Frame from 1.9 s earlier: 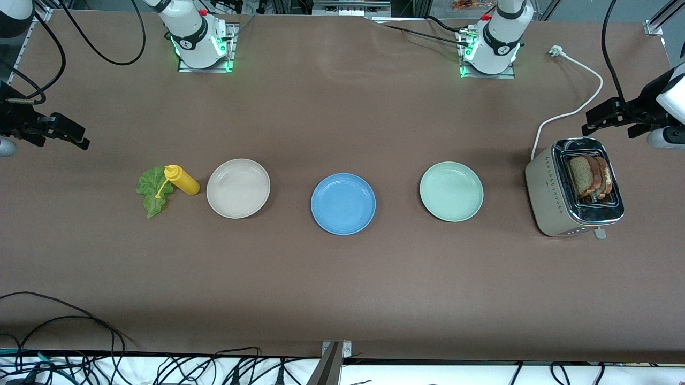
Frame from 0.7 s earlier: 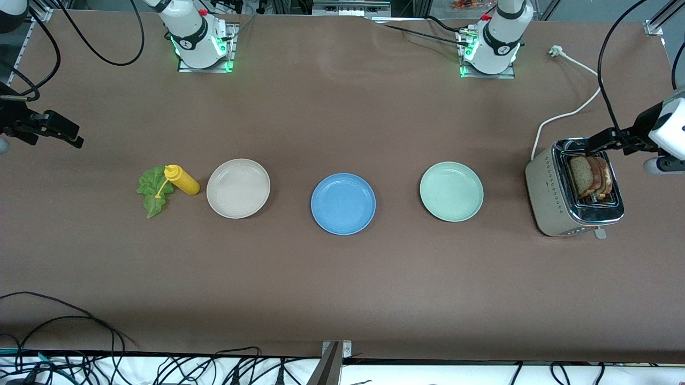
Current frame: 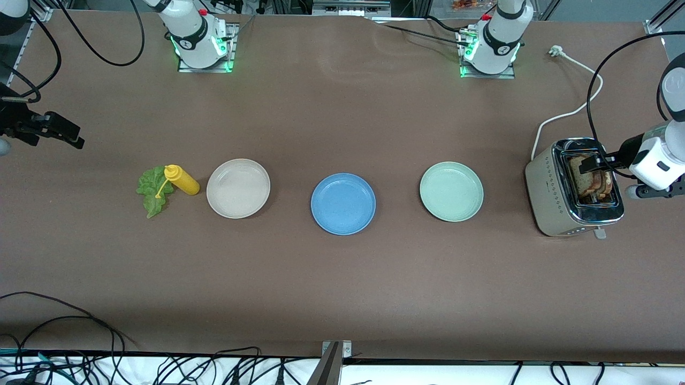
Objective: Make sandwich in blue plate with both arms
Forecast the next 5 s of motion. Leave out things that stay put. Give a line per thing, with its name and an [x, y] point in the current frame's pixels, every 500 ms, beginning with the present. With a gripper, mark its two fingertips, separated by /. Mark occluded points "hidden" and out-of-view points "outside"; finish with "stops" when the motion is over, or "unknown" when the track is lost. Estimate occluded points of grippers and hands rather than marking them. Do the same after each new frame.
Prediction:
bread slice: [581, 180] [581, 180] [581, 180] [581, 179] [582, 178] [587, 171] [574, 158] [514, 153] [461, 153] hidden hidden
robot's left gripper: [582, 169]/[606, 167] [583, 179]/[605, 177] [581, 183]/[604, 182] [580, 184]/[601, 182] [585, 182]/[592, 181] [600, 176]/[605, 176] [605, 149]/[609, 149] [523, 139]/[527, 140] [437, 136]/[441, 137] [386, 150]/[389, 151] [345, 168]/[348, 168]

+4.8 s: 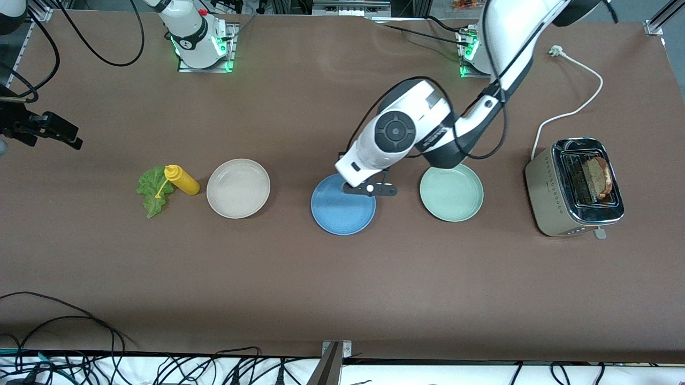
robot's left gripper: [358, 164]/[361, 164] [337, 176]/[340, 176] [331, 191]/[335, 191] [331, 191]/[334, 191] [331, 191]/[335, 191] [324, 191]/[344, 192] [338, 188]/[370, 188] [377, 186]/[413, 183] [438, 180]/[478, 179] [492, 159]/[535, 163] [540, 146]/[584, 151]
robot's right gripper: [36, 143]/[78, 146] [36, 143]/[78, 146] [36, 143]/[78, 146] [37, 143]/[78, 146] [37, 143]/[79, 146] [37, 143]/[79, 146] [37, 143]/[79, 146] [37, 143]/[79, 146] [50, 150]/[91, 153] [74, 169]/[107, 169] [96, 189]/[121, 186]

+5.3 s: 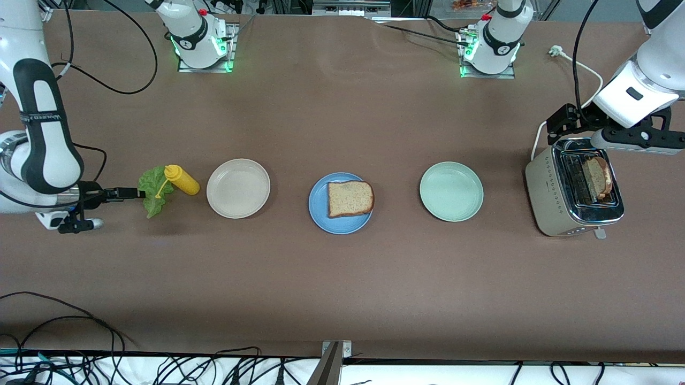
green lettuce leaf: [155, 190] [155, 190] [154, 190] [146, 191] [127, 179] [143, 170] [195, 165] [255, 172] [292, 178] [329, 183] [354, 188]
robot's left gripper: [551, 141]/[595, 146] [569, 136]/[613, 140] [576, 133]/[620, 138] [584, 125]/[630, 130] [584, 125]/[630, 130] [586, 124]/[633, 130] [585, 126]/[631, 132] stops
robot's right gripper: [121, 198]/[142, 194] [140, 195]/[155, 192] [149, 194]/[150, 194] [139, 194]/[140, 193] [120, 181]/[121, 181] [134, 171]/[136, 171] [191, 170]/[192, 170] [253, 178]/[254, 179] [313, 197]/[315, 198] [342, 197]/[343, 198] [342, 194]/[344, 196]

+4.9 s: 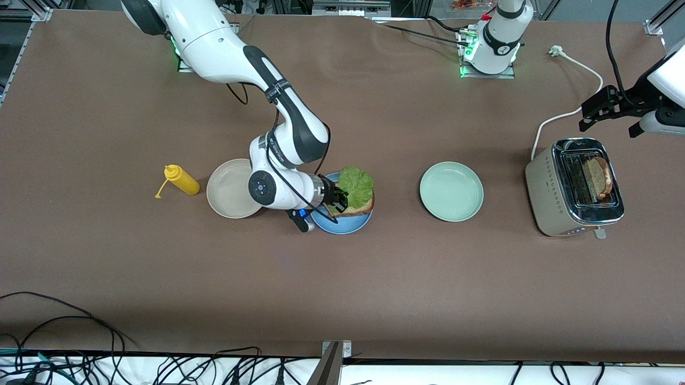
robot's right gripper: [344, 194]/[345, 195] [321, 195]/[337, 208] [300, 196]/[323, 213] [279, 186]/[306, 203] [217, 188]/[251, 197] [173, 194]/[211, 197] [150, 187]/[189, 185] [126, 189]/[163, 182] [109, 190]/[140, 179] [109, 177]/[138, 166] [107, 172]/[135, 157]

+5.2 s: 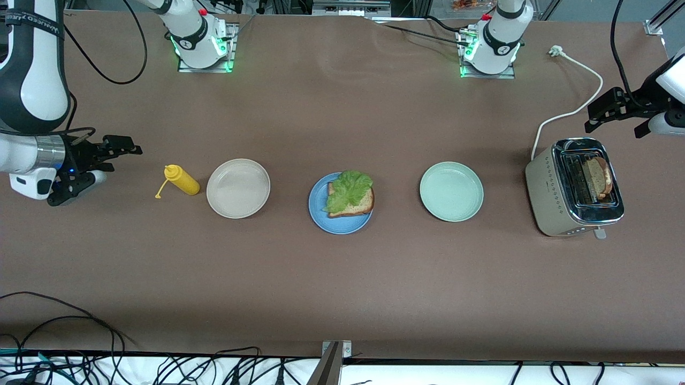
yellow mustard bottle: [182, 180] [182, 180] [182, 180] [182, 180] [182, 180] [182, 180] [182, 181] [178, 183] [167, 183] [185, 190] [220, 201]
robot's right gripper: [112, 167]/[139, 151] [103, 171]/[122, 149] [112, 178]/[122, 152] [144, 191]/[149, 163] [163, 198]/[168, 170] [184, 196]/[187, 168] [190, 191]/[191, 173] [189, 186]/[190, 182] [172, 181]/[172, 179] [185, 193]/[185, 190] [211, 202]/[212, 200]

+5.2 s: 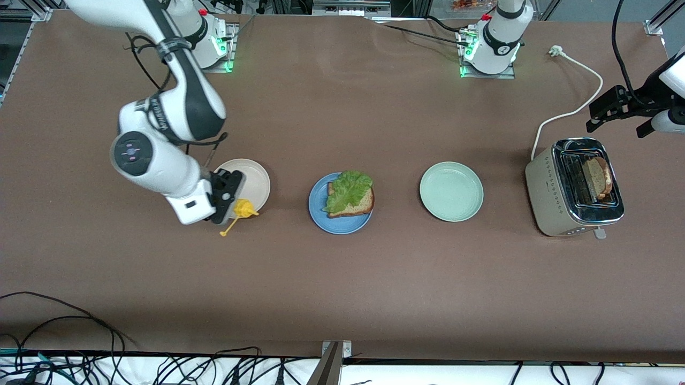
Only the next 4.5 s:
yellow mustard bottle: [234, 205] [264, 197] [291, 194] [302, 193] [303, 196] [284, 198] [261, 202] [222, 205] [195, 196] [179, 191]
robot's left gripper: [590, 128]/[637, 133] [590, 128]/[637, 133] [590, 128]/[637, 133] [590, 128]/[637, 133] [590, 128]/[637, 133] [590, 128]/[637, 133] [590, 128]/[637, 133] [590, 127]/[637, 132] [592, 125]/[639, 129] [604, 128]/[650, 131]
robot's right gripper: [227, 204]/[228, 202] [262, 198]/[263, 196] [285, 199]/[285, 197] [295, 198]/[295, 196] [297, 202]/[296, 200] [280, 203]/[280, 201] [255, 204]/[256, 201] [222, 205]/[222, 202] [200, 191]/[200, 189] [189, 193]/[188, 190]

